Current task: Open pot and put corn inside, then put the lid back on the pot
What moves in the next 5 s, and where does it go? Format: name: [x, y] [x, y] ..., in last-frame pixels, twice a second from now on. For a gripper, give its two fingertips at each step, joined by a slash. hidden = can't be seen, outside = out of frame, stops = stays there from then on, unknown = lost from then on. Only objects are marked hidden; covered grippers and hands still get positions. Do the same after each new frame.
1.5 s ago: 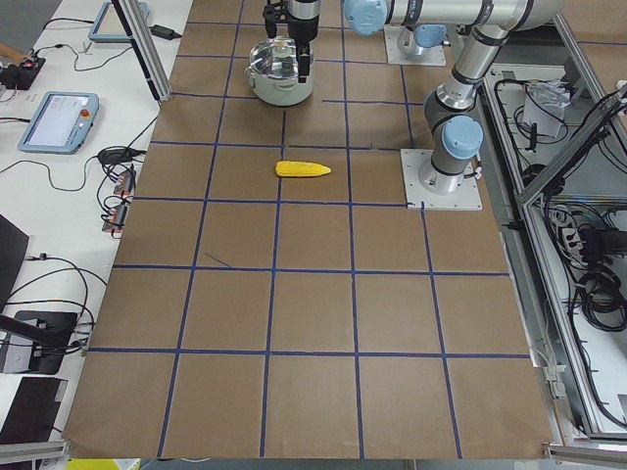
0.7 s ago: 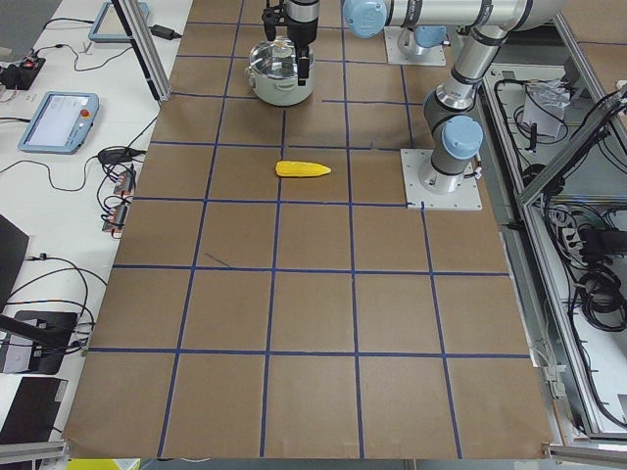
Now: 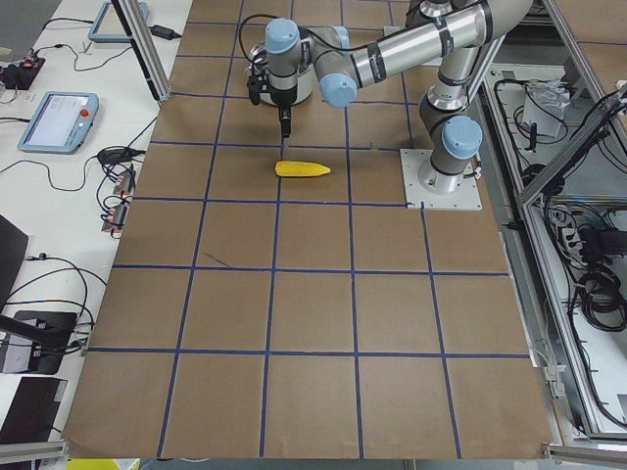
yellow corn cob: [302, 169] [302, 169] [302, 169] [302, 168] [303, 165] [304, 162] [311, 129] [318, 96] [323, 70] stops
glass pot lid: [280, 57] [280, 57] [280, 57] [280, 57] [280, 57] [280, 57] [280, 57] [280, 57] [280, 56] [278, 52] [271, 32]
robot's left gripper: [287, 137]/[285, 115] [290, 165]/[288, 144] [293, 173]/[293, 153] [290, 178]/[292, 158] [289, 176]/[291, 163] [291, 166]/[291, 161] [301, 136]/[301, 131] [307, 97]/[307, 93] [308, 75]/[309, 71] stops
robot's right gripper: outside [283, 20]/[284, 6] [278, 34]/[281, 19] [281, 42]/[283, 27] [282, 49]/[282, 34] [283, 52]/[282, 36] [281, 52]/[280, 38] [281, 52]/[280, 41] [281, 51]/[280, 43] [279, 47]/[278, 39] [272, 27]/[272, 19]

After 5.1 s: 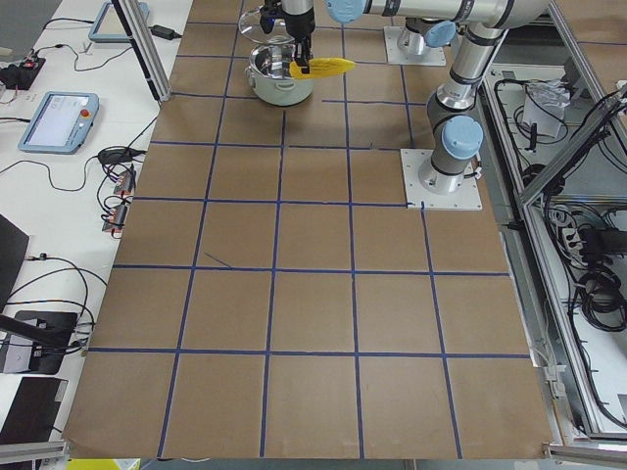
yellow corn cob: [320, 69] [317, 65] [313, 61] [305, 58] [296, 54] [289, 51] [286, 52] [284, 53] [283, 58] [282, 64] [281, 69]
robot's left gripper: [306, 74]/[307, 69] [307, 73]/[307, 68] [301, 68]/[301, 64] [288, 59]/[288, 55] [284, 57]/[283, 54] [273, 55]/[272, 51] [267, 55]/[266, 52] [272, 59]/[272, 56] [268, 57]/[268, 53] [267, 62]/[265, 52] [266, 63]/[264, 47]
robot's right gripper: [271, 17]/[271, 9] outside outside outside outside outside outside outside stops

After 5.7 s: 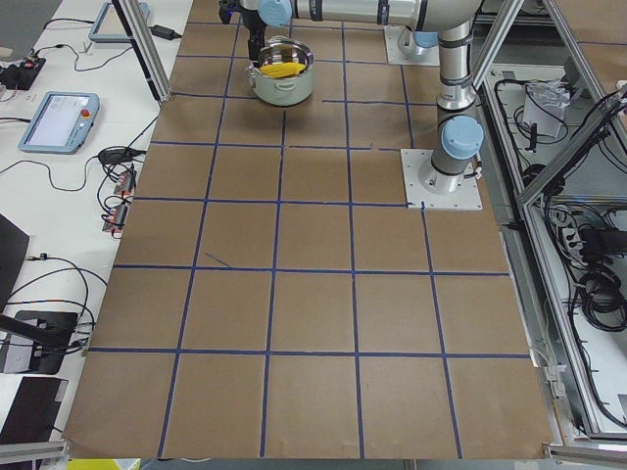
glass pot lid: hidden hidden hidden hidden hidden hidden hidden [289, 36] [285, 42] [280, 49] [280, 55]
robot's left gripper: [258, 68]/[262, 49] [277, 60]/[279, 40] [297, 66]/[298, 45] [302, 72]/[303, 51] stops
robot's right gripper: outside outside outside outside outside outside outside [291, 22]/[291, 14] [286, 35]/[285, 27] [281, 43]/[280, 35] [280, 49]/[279, 41]

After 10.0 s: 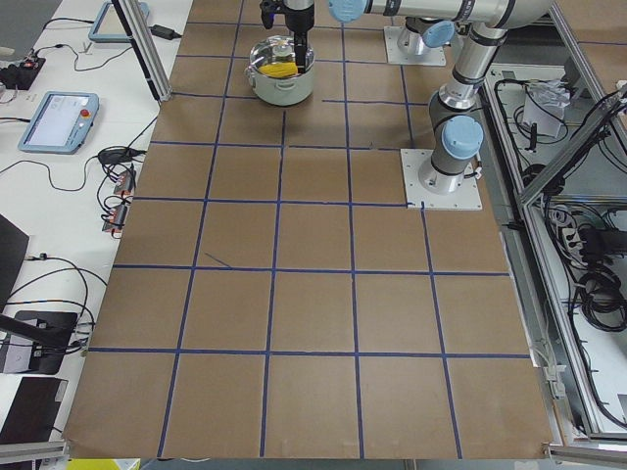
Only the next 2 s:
robot's left gripper: [302, 73]/[303, 52] [302, 73]/[303, 52] [300, 74]/[301, 53] [298, 78]/[299, 57] [290, 78]/[292, 58]
robot's right gripper: [269, 20]/[271, 6] outside outside stops

